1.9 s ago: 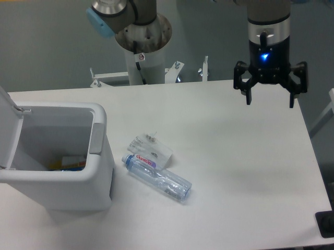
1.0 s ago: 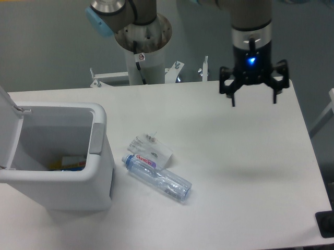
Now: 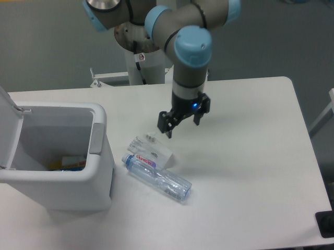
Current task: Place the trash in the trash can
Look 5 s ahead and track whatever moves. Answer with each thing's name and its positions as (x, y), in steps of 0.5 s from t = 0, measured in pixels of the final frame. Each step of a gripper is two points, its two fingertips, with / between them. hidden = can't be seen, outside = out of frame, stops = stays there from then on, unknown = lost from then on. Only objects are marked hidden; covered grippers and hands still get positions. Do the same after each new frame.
white plastic wrapper: (151, 149) (151, 149) (151, 149) (151, 149) (160, 145) (187, 144) (204, 146) (181, 132) (98, 122) (56, 129) (51, 139)
gripper: (195, 122)/(169, 134) (175, 137)/(151, 148) (173, 143)/(149, 154) (169, 144)/(152, 152) (163, 148)/(160, 149) (199, 143)/(197, 143) (237, 147)/(234, 148) (193, 125)/(189, 125) (105, 114)/(101, 113) (58, 122)/(55, 121) (54, 134)/(51, 133)

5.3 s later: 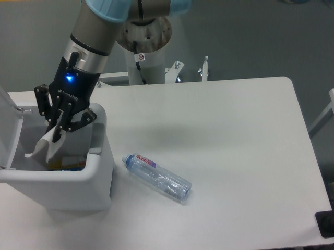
white plastic wrapper: (48, 145) (63, 159) (68, 162) stops
gripper: (55, 141)/(47, 136) (71, 144)/(34, 124) (135, 139)/(94, 133) (201, 133)/(176, 145) (206, 153)/(186, 171) (197, 169)/(178, 187) (192, 177)/(173, 195) (192, 179)/(172, 198) (192, 183)/(172, 201) (189, 184)/(173, 199) (188, 186)/(175, 198)

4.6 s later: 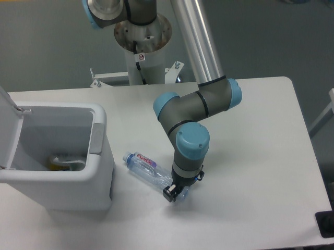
clear plastic bottle: (157, 176) (160, 172) (162, 170) (164, 170) (175, 170) (197, 170) (207, 162) (162, 149) (105, 146) (67, 150) (73, 149)
gripper: (189, 185)/(174, 199) (188, 186)/(175, 198) (187, 186)/(175, 197) (189, 187)/(176, 198) (197, 187)/(184, 198) (229, 187)/(214, 200) (256, 175)/(238, 188) (213, 153)/(187, 161) (131, 160)/(98, 163) (60, 176)/(26, 177) (70, 170)/(17, 169)

